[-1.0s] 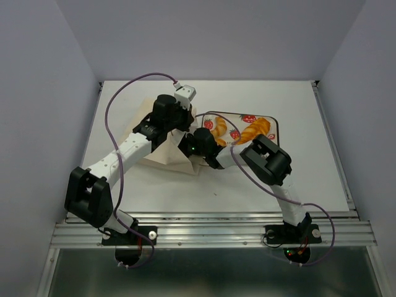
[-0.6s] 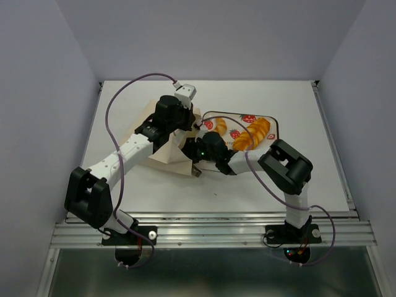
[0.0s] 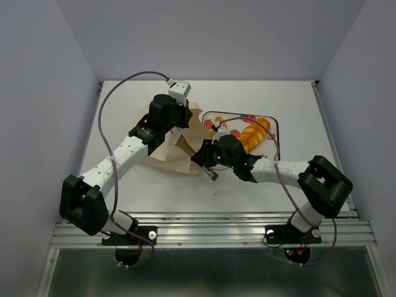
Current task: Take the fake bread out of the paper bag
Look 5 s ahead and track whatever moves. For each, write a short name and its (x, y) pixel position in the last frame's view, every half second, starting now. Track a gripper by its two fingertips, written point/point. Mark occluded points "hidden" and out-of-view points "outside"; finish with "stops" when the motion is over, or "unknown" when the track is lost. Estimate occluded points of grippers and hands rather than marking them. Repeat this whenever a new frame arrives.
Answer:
beige paper bag: (170, 139) (171, 138) (168, 137) (166, 137) (167, 134) (165, 133) (162, 132) (159, 132) (157, 131) stops
striped oval bread roll: hidden (184, 140) (197, 137) (219, 133) (259, 135) (271, 151) (270, 150) stops
metal tongs: (196, 158) (212, 155) (225, 153) (243, 152) (274, 153) (280, 160) (278, 155) (276, 150) (274, 147) (273, 143) (272, 130)
robot's left gripper: (192, 113)/(192, 113) (192, 113)/(192, 113) (191, 114)/(191, 114) (189, 114)/(189, 114) (188, 111)/(188, 111) (187, 110)/(187, 110) (184, 109)/(184, 109) (181, 107)/(181, 107) stops
robot's right gripper: (191, 158)/(195, 157) (208, 156)/(212, 155) (221, 154)/(224, 154) (239, 151)/(242, 151) (271, 151)/(276, 152) (277, 162)/(282, 163) (279, 156)/(284, 157) (268, 148)/(272, 149) (269, 147)/(273, 148) (267, 142)/(276, 145) (269, 129)/(276, 131)

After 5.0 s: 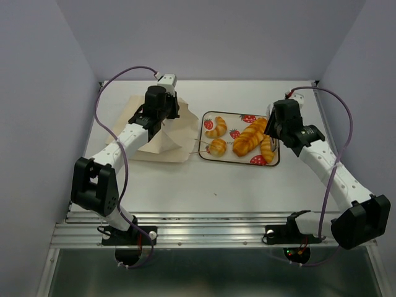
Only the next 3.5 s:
beige paper bag: (155, 130) (158, 124) (162, 115) (165, 104) (162, 108) (172, 106) stops
metal tongs: (272, 129) (295, 102) (300, 115) (299, 122) (298, 127) stops
robot's left gripper: (178, 106)/(178, 106) (173, 97)/(173, 97) (161, 80)/(161, 80) (146, 73)/(146, 73) (146, 74)/(146, 74) (155, 79)/(155, 79) (142, 80)/(152, 72) (125, 76)/(144, 66)
robot's right gripper: (269, 127)/(276, 129) (291, 102)/(298, 103) (293, 119)/(302, 120) (292, 125)/(305, 125) (290, 122)/(308, 123) (294, 112)/(312, 115) (293, 112)/(311, 115) (299, 103)/(318, 109)

